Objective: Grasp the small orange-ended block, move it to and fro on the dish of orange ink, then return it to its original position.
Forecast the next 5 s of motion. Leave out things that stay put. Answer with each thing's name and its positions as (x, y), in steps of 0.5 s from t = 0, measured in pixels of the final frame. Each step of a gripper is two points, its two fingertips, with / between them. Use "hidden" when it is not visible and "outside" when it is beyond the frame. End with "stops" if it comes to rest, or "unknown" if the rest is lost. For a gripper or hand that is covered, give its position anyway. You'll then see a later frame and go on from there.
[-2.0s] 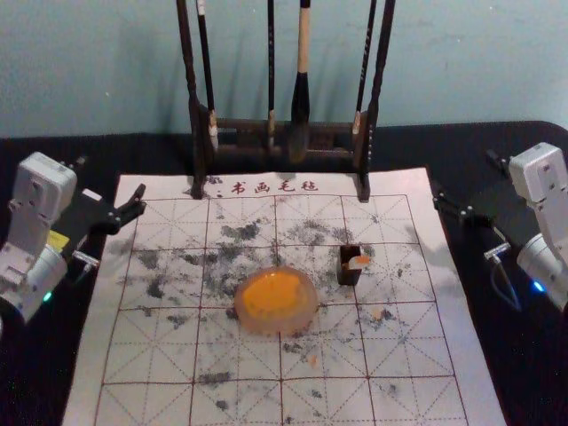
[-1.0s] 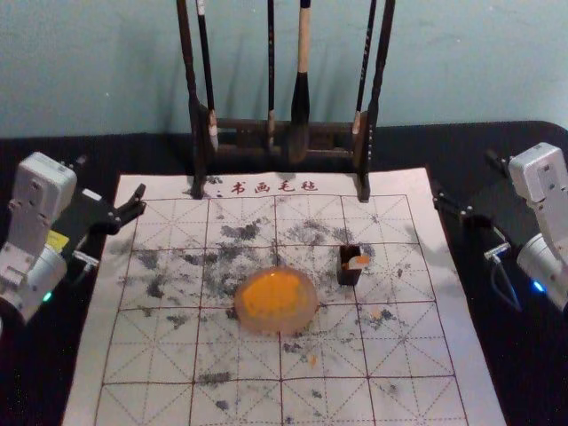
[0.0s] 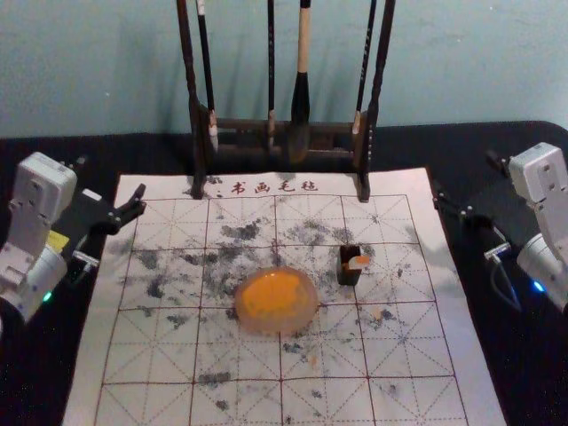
small orange ink stick: (355, 264) (355, 264) (355, 264) (355, 264) (355, 264) (355, 264) (355, 264) (356, 263) (357, 261) (346, 253) (331, 242)
robot's right gripper: (436, 181)/(488, 152) (414, 213)/(456, 173) (387, 289)/(407, 231) (361, 296)/(370, 236) (349, 278)/(361, 222) (345, 280)/(357, 225) (345, 278)/(356, 226) (347, 266)/(353, 236) (352, 255)/(354, 247) (352, 242)/(355, 234) (358, 218)/(360, 209)

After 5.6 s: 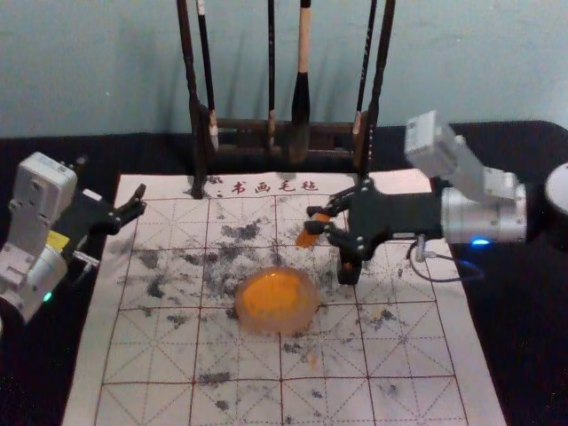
small orange ink stick: (312, 230) (285, 259) (277, 264) (276, 265) (279, 268) (287, 269) (287, 280) (287, 292) (276, 295) (263, 286) (264, 279)
robot's right gripper: (305, 222)/(306, 213) (275, 252)/(275, 243) (266, 255)/(267, 246) (267, 254)/(267, 246) (270, 256)/(271, 248) (278, 257)/(279, 248) (286, 266)/(286, 257) (280, 282)/(280, 273) (266, 286)/(266, 277) (254, 275)/(254, 266) (254, 267)/(254, 259)

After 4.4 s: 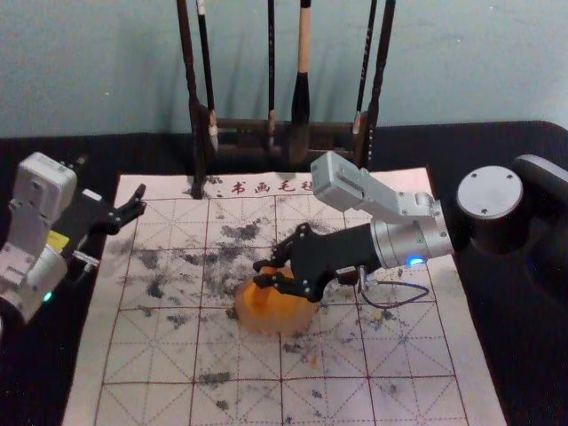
small orange ink stick: (264, 288) (262, 281) (271, 272) (285, 266) (294, 270) (297, 278) (289, 291) (283, 292) (279, 286) (275, 280) (281, 277)
robot's right gripper: (255, 277)/(255, 268) (253, 269)/(254, 261) (261, 259)/(262, 251) (276, 254)/(277, 246) (286, 258)/(286, 250) (291, 269)/(291, 260) (286, 286)/(286, 277) (269, 285)/(268, 276) (261, 279)/(260, 271) (261, 269)/(261, 260) (273, 261)/(273, 253)

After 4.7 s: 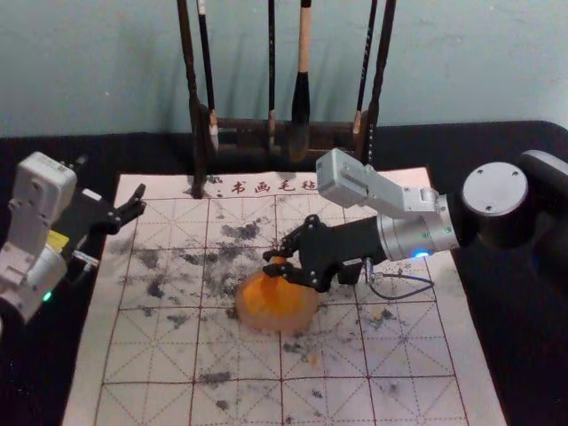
small orange ink stick: (273, 278) (286, 276) (296, 276) (290, 288) (275, 295) (271, 291) (275, 283) (279, 275) (283, 272) (294, 248) (332, 228)
robot's right gripper: (264, 267)/(264, 258) (278, 259)/(279, 251) (289, 263)/(289, 254) (283, 279)/(283, 270) (265, 286)/(265, 277) (257, 280)/(256, 271) (259, 270)/(259, 261) (270, 263)/(270, 255) (277, 261)/(277, 252) (281, 242)/(281, 233) (326, 217)/(326, 207)

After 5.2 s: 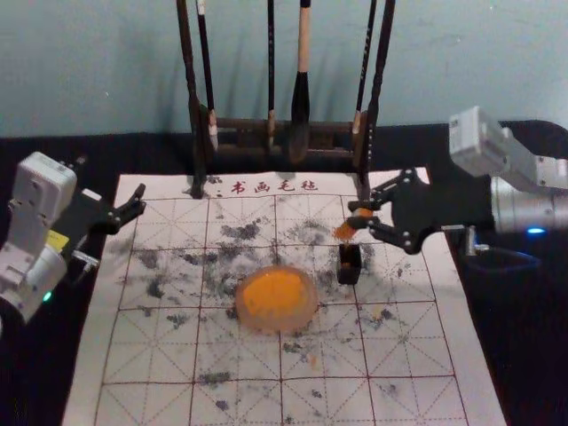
small orange ink stick: (353, 224) (370, 237) (360, 240) (359, 242) (357, 249) (356, 254) (356, 258) (355, 262) stops
robot's right gripper: (349, 217)/(349, 208) (364, 231)/(365, 222) (354, 233)/(355, 224) (352, 234)/(353, 225) (350, 242)/(351, 234) (348, 253)/(348, 245) (347, 255)/(348, 246) (345, 262)/(346, 239) (344, 275)/(347, 226) (335, 239)/(348, 182) (380, 176)/(424, 138)

